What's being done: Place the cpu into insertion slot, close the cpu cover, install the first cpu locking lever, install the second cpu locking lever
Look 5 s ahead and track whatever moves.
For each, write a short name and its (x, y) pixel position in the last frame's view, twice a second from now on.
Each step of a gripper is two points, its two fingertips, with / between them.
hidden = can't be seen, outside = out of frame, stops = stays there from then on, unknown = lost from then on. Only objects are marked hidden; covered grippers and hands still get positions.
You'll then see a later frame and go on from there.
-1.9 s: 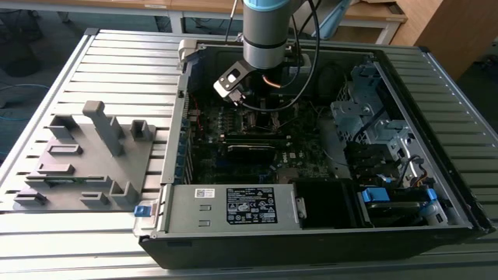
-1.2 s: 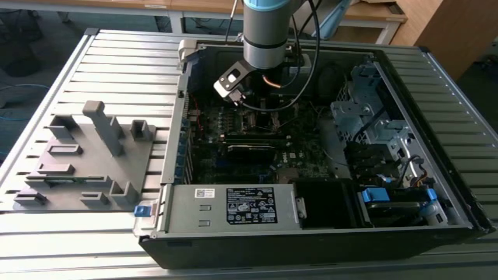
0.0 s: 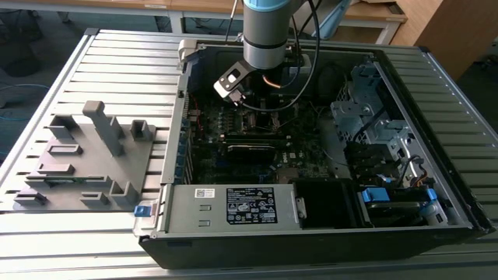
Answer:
gripper: (261, 128)/(260, 115) (262, 129)/(260, 114) (262, 129)/(260, 113) (262, 128)/(260, 112) (262, 126)/(260, 110) (262, 126)/(260, 110) (262, 125)/(261, 111) (262, 122)/(261, 115) stops

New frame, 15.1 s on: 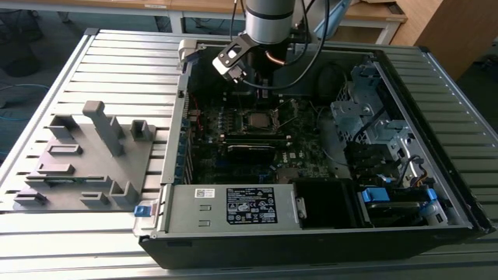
gripper: (262, 108)/(262, 108) (262, 107)/(262, 106) (262, 104)/(262, 104) (263, 102)/(263, 102) (263, 101)/(263, 101) (263, 99)/(263, 99) (263, 99)/(263, 99) (264, 99)/(264, 99) (265, 99)/(265, 99) stops

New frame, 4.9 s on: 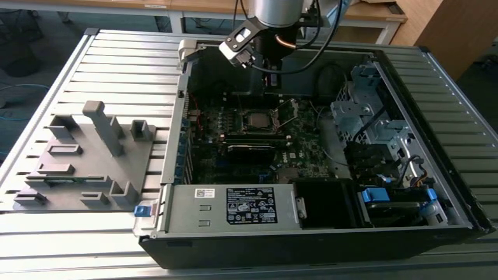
gripper: (268, 99)/(268, 99) (269, 99)/(269, 99) (270, 99)/(270, 99) (270, 99)/(270, 99) (271, 99)/(271, 99) (274, 99)/(274, 99) (276, 99)/(276, 99) (278, 99)/(278, 99) stops

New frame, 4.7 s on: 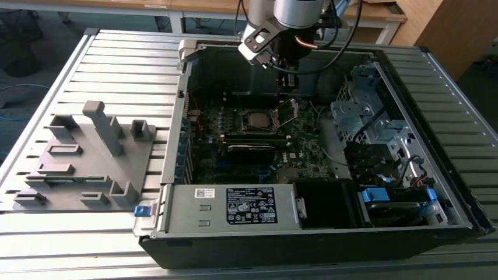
gripper: (282, 99)/(282, 99) (282, 99)/(282, 99) (283, 99)/(283, 99) (285, 99)/(285, 99) (287, 99)/(287, 99) (287, 99)/(287, 99) (289, 99)/(289, 99) (293, 99)/(293, 99) (296, 99)/(296, 99) stops

